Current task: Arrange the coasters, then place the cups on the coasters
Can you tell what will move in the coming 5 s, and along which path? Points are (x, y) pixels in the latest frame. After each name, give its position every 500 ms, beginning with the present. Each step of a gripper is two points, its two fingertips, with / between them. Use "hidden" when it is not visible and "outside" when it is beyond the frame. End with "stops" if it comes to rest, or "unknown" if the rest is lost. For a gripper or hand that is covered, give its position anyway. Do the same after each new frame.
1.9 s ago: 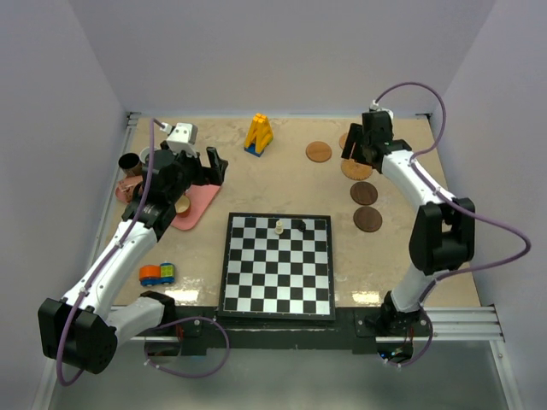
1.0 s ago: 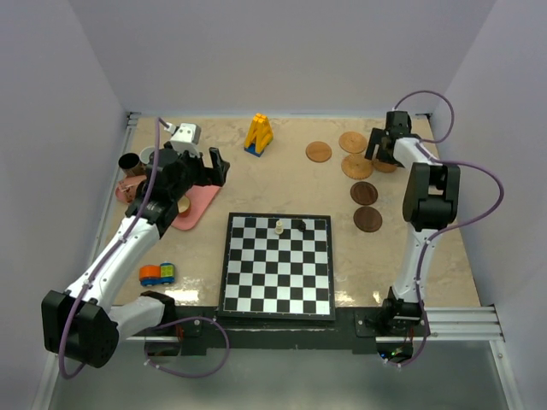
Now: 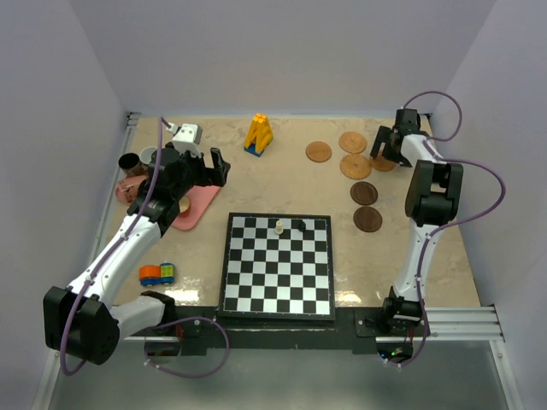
light wooden coaster: (383, 161) (397, 180) (400, 182) (400, 184) (400, 184) (396, 184) (397, 186) (397, 186) (395, 187) (397, 209) (400, 220)
robot's left gripper: (201, 160)/(229, 165) (207, 162)/(235, 168) (212, 161)/(240, 169) (214, 160)/(241, 168) (216, 159)/(242, 168) (213, 159)/(240, 167) stops
robot's right gripper: (376, 157)/(401, 164) (402, 186)/(426, 198) (403, 161)/(427, 172) (388, 176)/(407, 180) (390, 181)/(402, 184) (387, 204)/(400, 209) (392, 163)/(415, 172) (385, 169)/(407, 175) (388, 175)/(408, 181) (392, 198)/(411, 205) (396, 206)/(414, 213)

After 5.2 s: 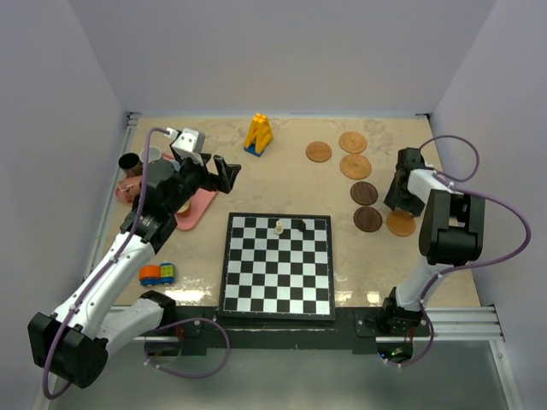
robot's left gripper: (212, 155)/(239, 165) (211, 155)/(239, 165) (210, 154)/(238, 164) (210, 154)/(238, 165) (210, 154)/(238, 164) (210, 154)/(238, 165) (212, 155)/(240, 165) (212, 155)/(240, 165) (277, 189)/(291, 201) (371, 225)/(374, 230) (409, 231)/(411, 234)
robot's right gripper: (394, 209)/(413, 216) (400, 200)/(423, 211) (422, 208)/(428, 213) (419, 216)/(420, 217) (414, 216)/(414, 216) (411, 220)/(411, 221) (416, 206)/(419, 209) (399, 214)/(401, 216) (429, 163)/(434, 167) (454, 128)/(458, 131) (454, 131)/(457, 132)

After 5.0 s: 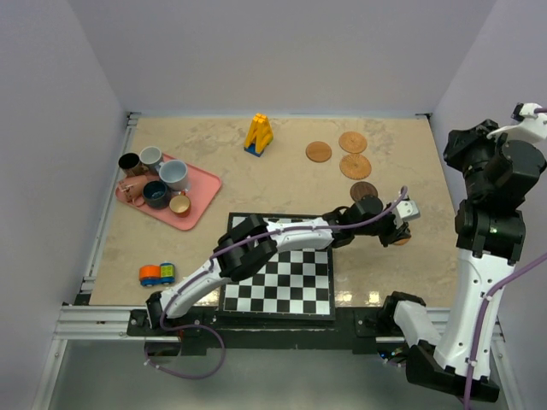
light wooden coaster: (397, 232) (397, 232) (396, 234) (395, 238) (389, 244) (383, 249) (381, 249) stops
robot's left gripper: (410, 233)/(411, 236) (402, 235)/(403, 237) (399, 237)/(399, 237) (394, 245)/(394, 245) (385, 251)/(385, 251) (379, 254)/(379, 254) (375, 252)/(375, 252) (373, 252)/(373, 252) (371, 250)/(371, 250) stops
robot's right gripper: (454, 130)/(457, 132) (450, 132)/(452, 133) (447, 133)/(449, 134) (447, 134)/(449, 135) (447, 136)/(449, 137) (446, 137)/(448, 138) (446, 137)/(449, 138) (447, 137)/(449, 138) (446, 137)/(448, 138) (445, 138)/(448, 139) (439, 143)/(443, 145)

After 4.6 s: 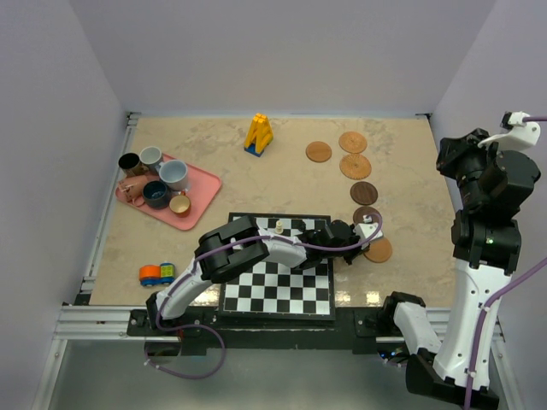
robot's left gripper: (369, 248)/(369, 248) (370, 246)/(370, 246) (361, 201)/(372, 220) (291, 149)/(314, 160) (301, 153)/(324, 162) (299, 151)/(321, 159) (308, 148)/(324, 153) (315, 155)/(321, 156) (307, 160)/(316, 164) (274, 137)/(298, 144) (249, 155)/(276, 161)
robot's right gripper: (445, 138)/(447, 139) (437, 145)/(441, 147) (419, 160)/(430, 165) (373, 175)/(387, 180) (356, 170)/(379, 176) (358, 156)/(384, 161) (356, 158)/(381, 162) (352, 162)/(376, 166) (339, 150)/(352, 151) (299, 152)/(322, 148) (300, 154)/(324, 149)

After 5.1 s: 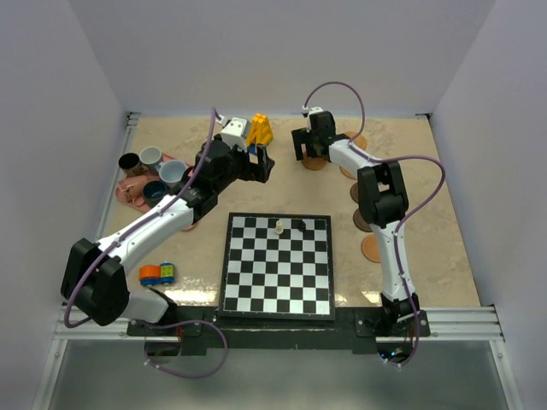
light wooden coaster: (315, 160) (317, 166) (328, 190) (334, 201) (334, 204) (335, 206) (335, 209) stops
chessboard: (278, 264) (278, 264) (278, 264) (276, 263) (271, 260) (267, 258) (263, 256) (258, 254) stops
white chess piece: (279, 227) (279, 227) (279, 227) (275, 226) (269, 224) (262, 222) (255, 220) (249, 218) (244, 216) stops
black chess piece: (302, 225) (302, 225) (302, 225) (298, 224) (291, 220) (284, 217) (277, 214) (270, 211) (265, 208) stops
robot's left gripper: (246, 154)/(273, 162) (238, 159)/(265, 170) (229, 153)/(258, 165) stops
robot's right gripper: (299, 155)/(322, 149) (302, 160)/(324, 155) (314, 184)/(337, 180) (321, 200)/(343, 197) (317, 203)/(342, 200) (332, 202)/(354, 205) (335, 226)/(357, 231) (328, 241)/(350, 245) (309, 239)/(331, 241) (310, 215)/(337, 221) (311, 203)/(338, 204)

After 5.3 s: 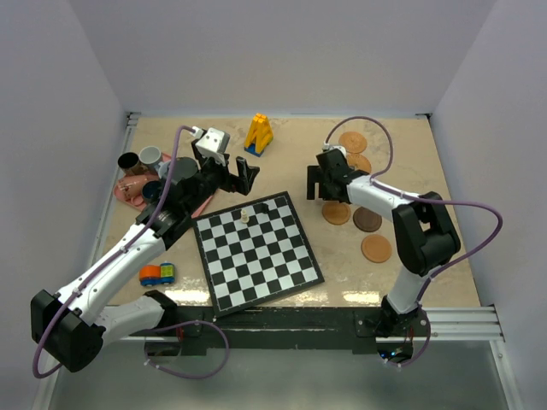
light wooden coaster: (336, 213) (336, 214) (338, 240) stops
robot's right gripper: (314, 194)/(340, 194) (323, 200)/(342, 200) (328, 225)/(349, 228) (354, 206)/(370, 214) (360, 214)/(373, 224) (361, 223)/(373, 233) (363, 223)/(374, 235) (362, 225)/(374, 237) (361, 222)/(373, 235) (361, 219)/(372, 232) (360, 217)/(371, 229)

